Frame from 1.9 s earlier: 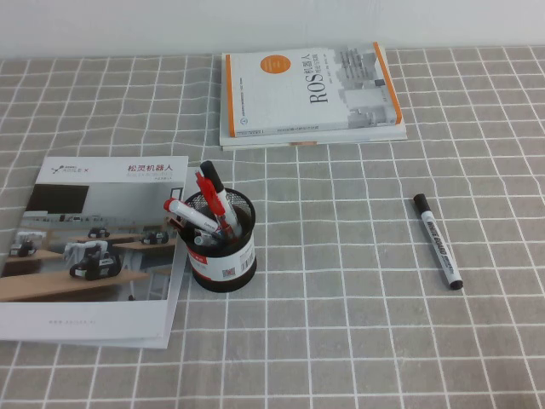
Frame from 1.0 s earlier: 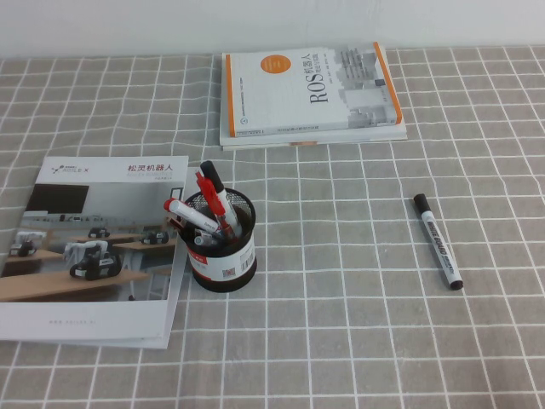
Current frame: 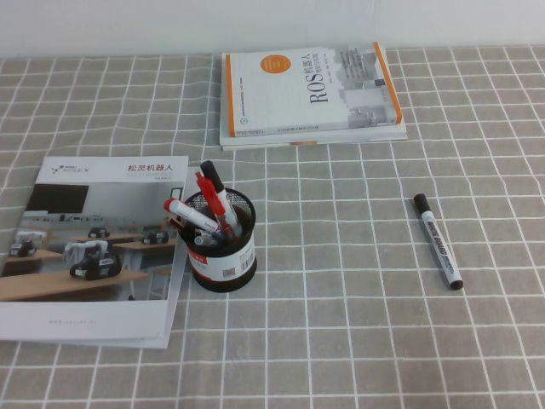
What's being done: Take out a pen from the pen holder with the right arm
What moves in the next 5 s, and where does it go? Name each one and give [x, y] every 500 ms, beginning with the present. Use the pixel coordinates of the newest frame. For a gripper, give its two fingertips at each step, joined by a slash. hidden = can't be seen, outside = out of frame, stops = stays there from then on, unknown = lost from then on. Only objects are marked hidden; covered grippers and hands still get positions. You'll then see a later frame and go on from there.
white marker with black cap: [225, 207] [225, 207] [225, 207] [225, 207] [225, 207] [225, 207] [226, 208] [227, 209] [228, 210] [231, 210] [235, 197]
black robot gripper: outside [513, 266]/[511, 247] [365, 249]/[358, 231] [256, 202]/[246, 185] [215, 183]/[206, 167] [204, 185]/[197, 168] [204, 187]/[197, 169] [204, 188]/[198, 171] [204, 191]/[199, 174] [205, 193]/[200, 177] [207, 175]/[201, 160]

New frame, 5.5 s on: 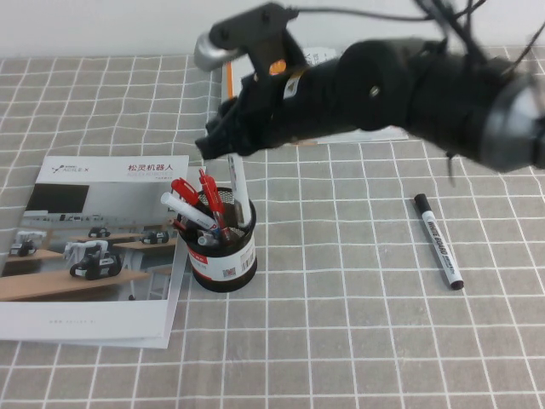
white marker with black cap: [238, 185] [328, 205] [417, 224] [424, 247] [417, 253] [411, 254] [382, 258] stops
black robot gripper: [209, 158]/[201, 143] [300, 168]/[302, 160] [390, 179]/[403, 176] [401, 205]/[416, 204] [394, 213]/[409, 211] [388, 212]/[407, 208] [383, 202]/[411, 197] outside outside outside outside

